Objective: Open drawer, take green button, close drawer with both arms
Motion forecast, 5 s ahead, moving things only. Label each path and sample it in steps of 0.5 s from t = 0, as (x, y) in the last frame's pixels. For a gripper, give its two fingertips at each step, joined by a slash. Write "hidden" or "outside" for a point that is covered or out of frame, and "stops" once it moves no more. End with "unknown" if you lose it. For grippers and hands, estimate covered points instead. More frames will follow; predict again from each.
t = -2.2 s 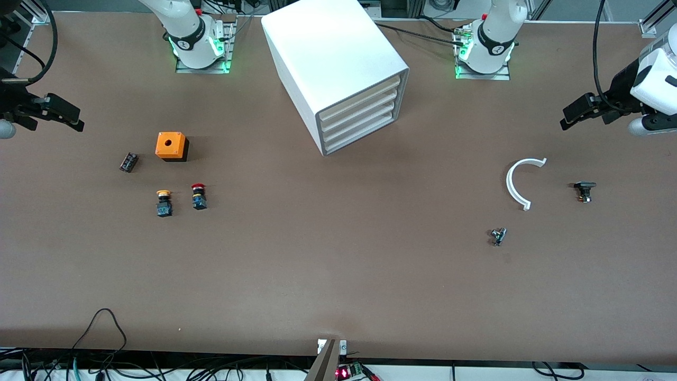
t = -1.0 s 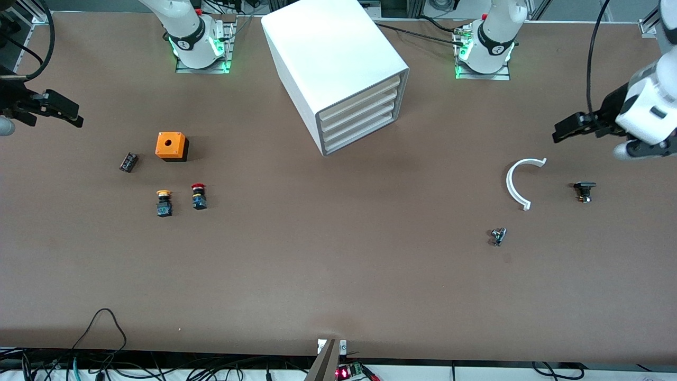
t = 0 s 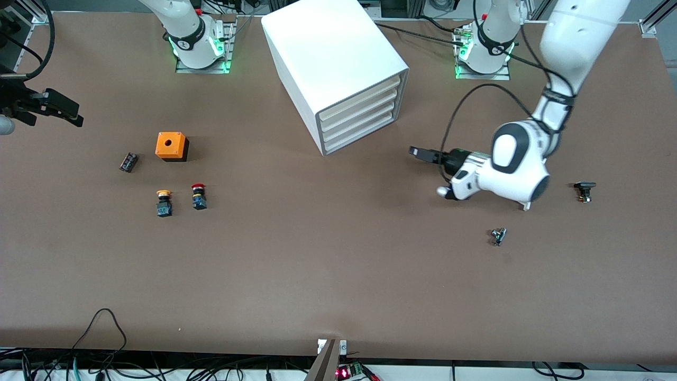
white drawer: (343, 97) (343, 97) (343, 98) (352, 112) (361, 127) (367, 137) stops
robot's left gripper: (409, 149)/(426, 152) (379, 119)/(394, 126) (373, 111)/(388, 117) (374, 109)/(379, 111) (391, 141)/(396, 143) (412, 174)/(425, 179) (504, 180)/(530, 190) (583, 129)/(623, 137) (573, 132)/(614, 131) stops
robot's right gripper: (37, 122)/(80, 123) (40, 121)/(82, 124) (40, 117)/(83, 119) (37, 111)/(80, 113) (39, 111)/(82, 113) (76, 129)/(117, 127) (158, 161)/(194, 152) (270, 165)/(298, 145) (339, 167)/(355, 139) (363, 160)/(369, 131) (370, 157)/(372, 129)

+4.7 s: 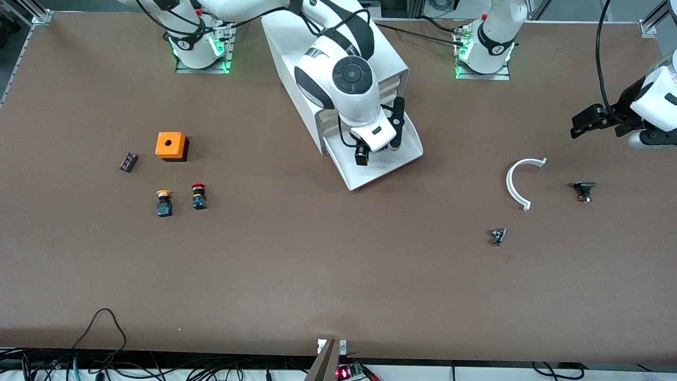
white drawer: (367, 137) (367, 137) (367, 137) (367, 137) (367, 137) (367, 137) (367, 137) (367, 137) (367, 137) (355, 116) (345, 100)
green push button: hidden (374, 144) (374, 144) (374, 144) (374, 144) (375, 145) (368, 154) hidden hidden (236, 199) (234, 196)
robot's left gripper: (573, 135)/(615, 133) (574, 135)/(616, 133) (578, 135)/(619, 133) (580, 135)/(622, 133) (578, 135)/(620, 134) (578, 138)/(620, 137) (522, 179)/(558, 173) (445, 208)/(471, 197) (399, 191)/(422, 177) (374, 162)/(398, 152) (355, 134)/(381, 128)
robot's right gripper: (364, 160)/(368, 130) (373, 159)/(375, 130) (374, 162)/(375, 134) (378, 157)/(377, 129) (376, 157)/(375, 133) (379, 153)/(378, 141) (381, 161)/(380, 149) (328, 197)/(334, 185) (256, 228)/(266, 218) (231, 214)/(244, 210) (223, 199)/(236, 199)

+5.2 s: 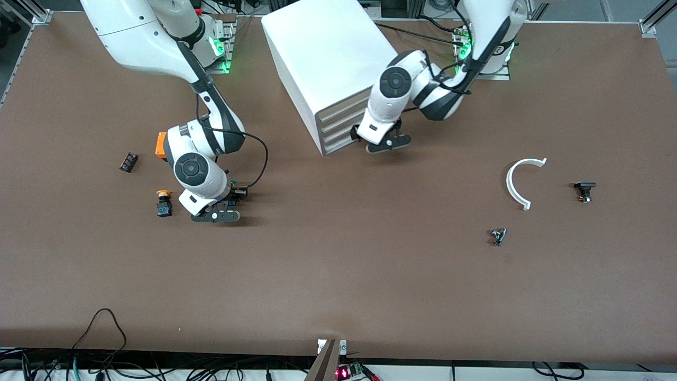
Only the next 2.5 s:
robot's left gripper: (359, 140)/(385, 133) (437, 189)/(463, 176) (524, 140)/(563, 131) (563, 126)/(605, 118) stops
robot's right gripper: (223, 199)/(235, 199) (203, 203)/(233, 206) (158, 188)/(193, 195) (77, 173)/(119, 182) (25, 146)/(71, 149) (35, 132)/(79, 133)

